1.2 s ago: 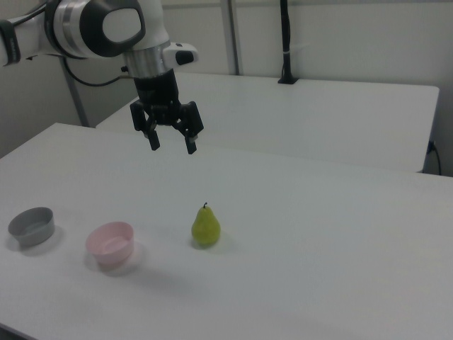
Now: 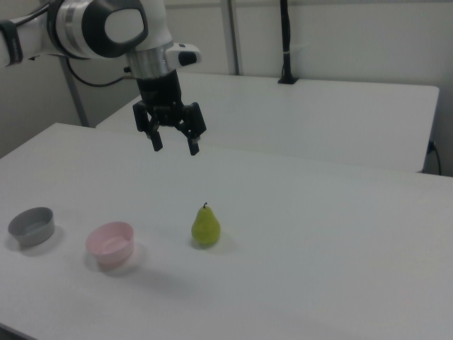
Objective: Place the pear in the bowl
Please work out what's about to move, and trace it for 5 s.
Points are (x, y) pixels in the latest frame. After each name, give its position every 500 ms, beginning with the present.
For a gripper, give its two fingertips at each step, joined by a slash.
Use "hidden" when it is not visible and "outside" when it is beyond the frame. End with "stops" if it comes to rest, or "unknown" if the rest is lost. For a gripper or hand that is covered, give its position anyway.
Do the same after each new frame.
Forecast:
green pear: (206, 227) (206, 227) (206, 227) (205, 227) (205, 227) (204, 227) (203, 191) (185, 170) (149, 178) (110, 192) (98, 209)
gripper: (195, 153)/(162, 150) (207, 158)/(175, 156) (221, 191)/(188, 190) (216, 215)/(184, 216) (218, 229)/(188, 230) (215, 232)/(192, 233) (216, 200)/(192, 201) (200, 175)/(175, 176) (132, 165)/(107, 167) (108, 183)/(83, 185) (113, 219)/(88, 222)

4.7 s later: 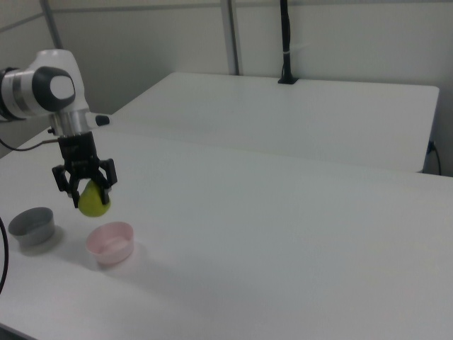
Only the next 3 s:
green pear: (93, 198) (101, 216) (112, 228) (122, 229) stops
gripper: (106, 203)/(81, 206) (116, 227)/(92, 230) (118, 234)/(93, 237) (122, 231)/(90, 236) (123, 206)/(91, 210) (148, 165)/(115, 164) (177, 160)/(143, 156)

